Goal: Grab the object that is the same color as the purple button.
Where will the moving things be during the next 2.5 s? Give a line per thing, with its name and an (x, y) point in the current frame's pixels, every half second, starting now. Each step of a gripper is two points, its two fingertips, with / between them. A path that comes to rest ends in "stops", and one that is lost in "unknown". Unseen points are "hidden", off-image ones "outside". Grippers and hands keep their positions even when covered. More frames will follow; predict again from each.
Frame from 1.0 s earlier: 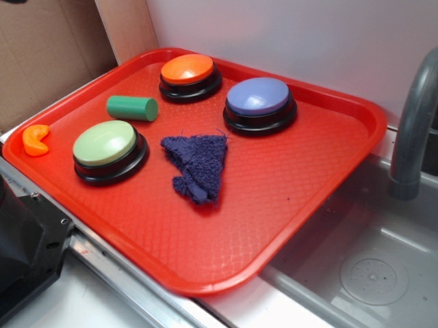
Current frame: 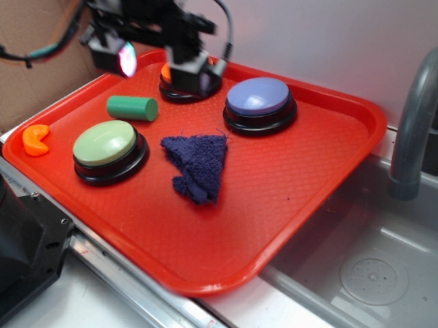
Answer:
dark purple cloth: (197, 165) (197, 165) (197, 165) (197, 164) (205, 149) (190, 92)
robot's right gripper: (128, 84)/(187, 97) (158, 131)/(215, 133) (162, 151)/(219, 151) (179, 193)/(234, 187) (197, 174)/(231, 172) (181, 104)/(207, 105)

